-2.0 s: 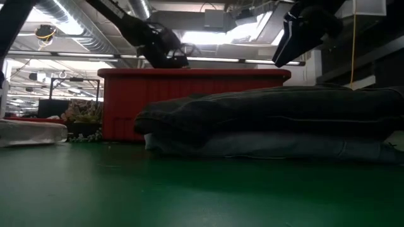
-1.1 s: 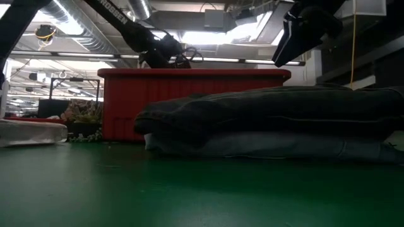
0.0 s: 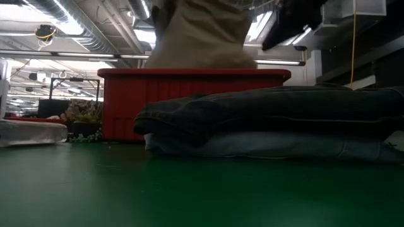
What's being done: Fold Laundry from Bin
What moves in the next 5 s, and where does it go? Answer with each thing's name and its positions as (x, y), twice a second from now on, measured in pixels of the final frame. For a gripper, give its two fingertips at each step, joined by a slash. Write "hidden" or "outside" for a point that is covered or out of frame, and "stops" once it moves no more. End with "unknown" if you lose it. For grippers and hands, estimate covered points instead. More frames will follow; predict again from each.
khaki cargo shorts: (199, 54) (193, 35) (193, 35) (193, 35) (193, 30) (186, 19) (154, 7) (130, 15) (156, 46) (177, 71) (177, 72)
left gripper: outside outside outside outside outside outside outside outside outside (129, 43)/(137, 42) (129, 37)/(146, 33)
right gripper: (262, 47)/(264, 50) (245, 5)/(254, 6) (247, 9)/(258, 23) (241, 8)/(246, 10) outside outside outside outside outside outside outside

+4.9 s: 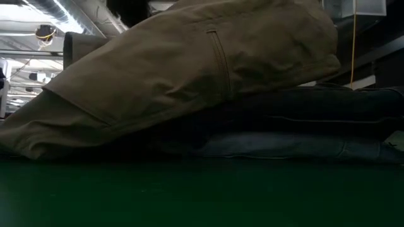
khaki cargo shorts: (177, 72) (180, 71) (180, 76) (180, 77) (185, 78) (187, 78) (167, 67) (150, 58) (156, 67) (158, 70) (158, 72)
left gripper: (129, 37)/(146, 33) outside outside (0, 91)/(11, 84) (5, 133)/(26, 122) (6, 156)/(19, 151) outside outside outside outside outside
right gripper: outside outside (270, 1)/(275, 2) (269, 2)/(274, 3) (269, 3)/(274, 3) (269, 3)/(274, 3) (271, 1)/(276, 2) outside outside outside (346, 67)/(379, 81)

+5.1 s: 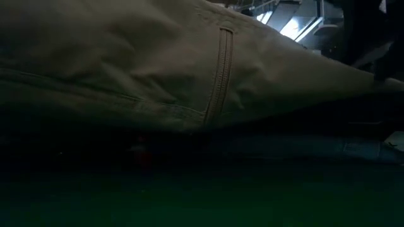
khaki cargo shorts: (158, 73) (145, 73) (132, 73) (126, 74) (126, 76) (126, 78) (126, 78) (126, 78) (125, 77) stops
right gripper: (346, 67)/(379, 81) (312, 62)/(334, 70) (279, 57)/(289, 60) (266, 62)/(272, 61) (266, 72)/(273, 71) (278, 52)/(290, 52) (300, 65)/(316, 67) (317, 82)/(335, 84) (306, 80)/(318, 82) (296, 78)/(303, 80) (295, 79)/(301, 80)

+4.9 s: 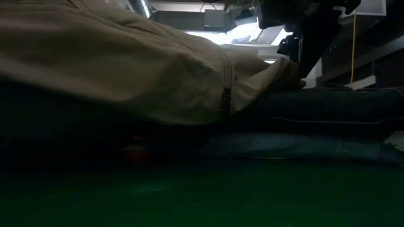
khaki cargo shorts: (124, 76) (123, 74) (152, 62) (175, 68) (183, 79) (202, 113) stops

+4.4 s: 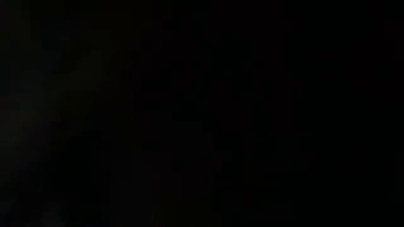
khaki cargo shorts: (202, 113) (202, 113) (202, 113) (202, 113) (202, 113) (202, 113) (202, 113) (202, 113) (202, 113) (202, 112) (208, 105)

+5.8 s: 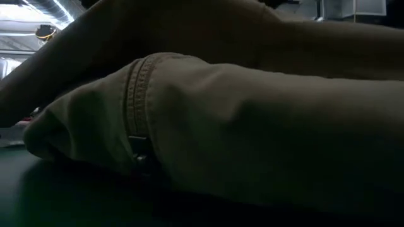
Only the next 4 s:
khaki cargo shorts: (218, 101) (218, 104) (218, 105) (218, 105) (218, 105) (231, 98) (244, 92) (258, 85) (272, 78)
left gripper: (101, 22)/(107, 20) (79, 29)/(97, 21) (35, 57)/(52, 47) (7, 72)/(27, 69) (0, 117)/(14, 112) outside outside outside outside
right gripper: (264, 10)/(269, 12) (264, 21)/(269, 23) (264, 24)/(269, 26) (264, 25)/(269, 27) (264, 25)/(269, 27) outside outside outside outside

